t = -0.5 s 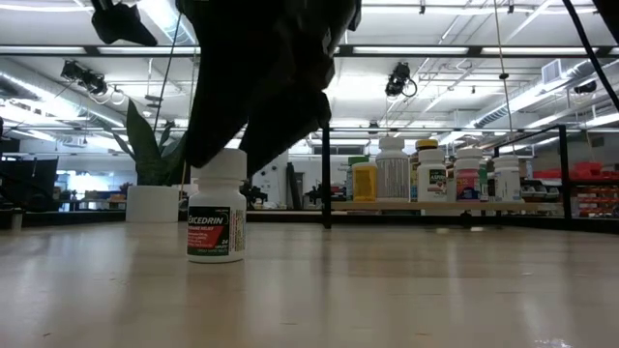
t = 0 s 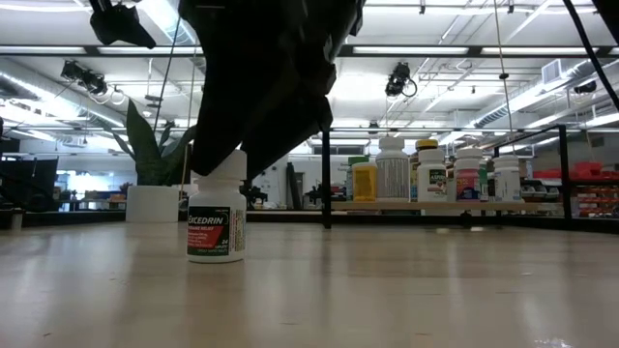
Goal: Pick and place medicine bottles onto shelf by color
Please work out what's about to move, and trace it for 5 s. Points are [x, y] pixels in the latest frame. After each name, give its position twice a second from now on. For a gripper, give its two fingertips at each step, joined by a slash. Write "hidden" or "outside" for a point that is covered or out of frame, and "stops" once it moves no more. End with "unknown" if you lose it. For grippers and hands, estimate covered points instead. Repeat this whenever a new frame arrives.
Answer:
white Excedrin bottle: [217, 206] [283, 185] [349, 164] [401, 149] [398, 160] [395, 176] [396, 178] stops
robot's left gripper: [155, 46]/[144, 1] [155, 46]/[143, 2] [155, 47]/[145, 3] [151, 52]/[142, 9] [153, 52]/[150, 10] [154, 53]/[154, 12] [154, 53]/[154, 12] [154, 53]/[154, 12] [154, 53]/[154, 12] [154, 53]/[154, 12] [166, 44]/[166, 2]
robot's right gripper: [206, 173]/[238, 185] [240, 183]/[257, 189] [337, 137]/[347, 138] [396, 136]/[411, 139] [390, 149]/[404, 149] [390, 170]/[404, 171] [389, 172]/[403, 172] [389, 172]/[404, 173] [388, 172]/[406, 173] [389, 156]/[407, 160] [404, 94]/[420, 108]

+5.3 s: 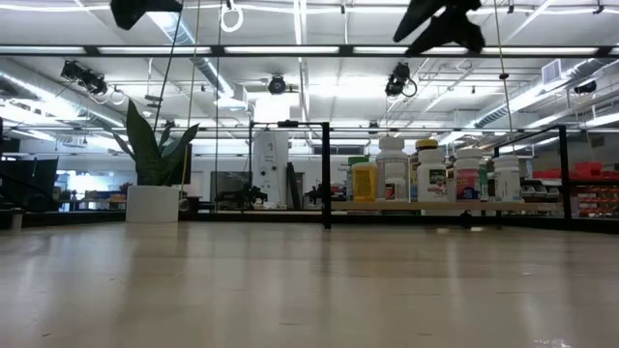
robot's left gripper: [184, 7]/outside outside outside [145, 28]/[145, 28] [152, 80]/[152, 80] [154, 85]/[153, 84] [155, 82]/[153, 80] [155, 77]/[153, 76] stops
robot's right gripper: [393, 47]/[404, 61] [426, 41]/[426, 42] [453, 61]/[453, 61] [458, 82]/[458, 83] [464, 107]/[463, 107] [466, 114]/[465, 114] stops

